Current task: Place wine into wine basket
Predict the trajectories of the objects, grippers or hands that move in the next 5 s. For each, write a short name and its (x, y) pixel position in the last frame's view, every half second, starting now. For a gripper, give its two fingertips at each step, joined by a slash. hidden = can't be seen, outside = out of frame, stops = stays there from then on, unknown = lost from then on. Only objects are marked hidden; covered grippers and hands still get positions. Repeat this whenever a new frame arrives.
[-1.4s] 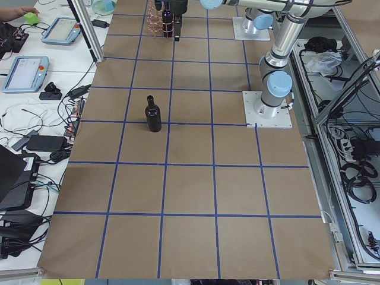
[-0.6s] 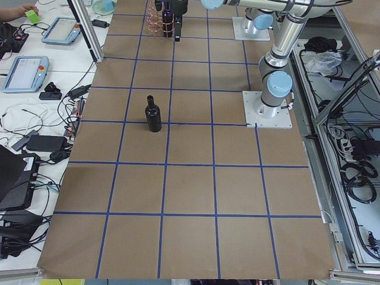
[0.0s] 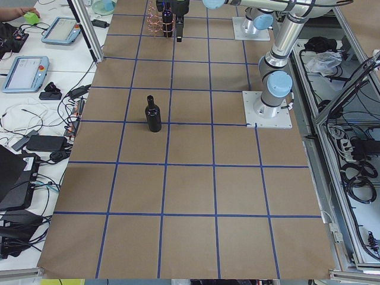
dark wine bottle: (153, 115) (153, 115) (153, 115) (153, 115) (153, 115) (153, 115) (153, 115) (153, 115) (153, 114) (152, 113) (155, 103)
robot's left gripper: (179, 42)/(179, 29) (178, 46)/(178, 33) (169, 70)/(170, 56) (153, 94)/(154, 79) (143, 105)/(145, 89) (146, 109)/(147, 94) (152, 110)/(153, 97) (153, 110)/(154, 99) (153, 110)/(154, 101) (154, 108)/(155, 103) (152, 98)/(152, 93)

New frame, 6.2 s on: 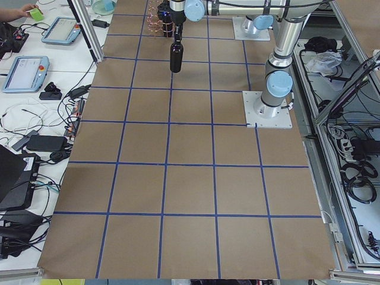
dark wine bottle: (176, 55) (186, 53) (195, 50) (198, 51) (199, 51) stops
robot's left gripper: (179, 44)/(180, 40) (191, 41)/(192, 37) (199, 39)/(199, 36) (201, 41)/(202, 37) (201, 41)/(202, 38) (201, 42)/(202, 38) (197, 38)/(199, 27) (178, 36)/(177, 24) (168, 53)/(166, 40) (172, 58)/(170, 45) (176, 55)/(173, 42)
robot's right gripper: outside outside outside outside outside outside outside outside outside outside (192, 19)/(193, 11)

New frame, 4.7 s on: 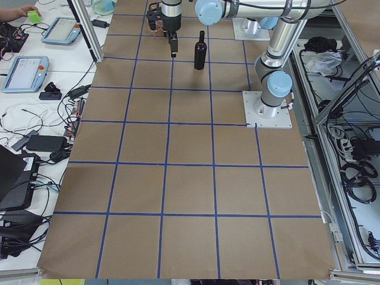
dark wine bottle: (201, 52) (201, 52) (201, 52) (201, 52) (201, 52) (200, 50) (197, 36) (194, 23) (186, 16) (177, 11) (168, 7)
robot's left gripper: (174, 57)/(171, 44) (176, 55)/(174, 42) (177, 53)/(174, 40) (179, 51)/(176, 38) (179, 51)/(176, 38) (180, 51)/(177, 38) (181, 52)/(178, 39) (182, 52)/(178, 39) (182, 52)/(179, 39) (182, 50)/(179, 37) (183, 44)/(181, 32)
robot's right gripper: (190, 1)/outside (195, 26)/(195, 17) (201, 36)/(201, 27) (201, 41)/(202, 32) (201, 42)/(202, 36) (201, 41)/(201, 37) (196, 32)/(197, 29) (192, 11)/(192, 8) outside outside outside

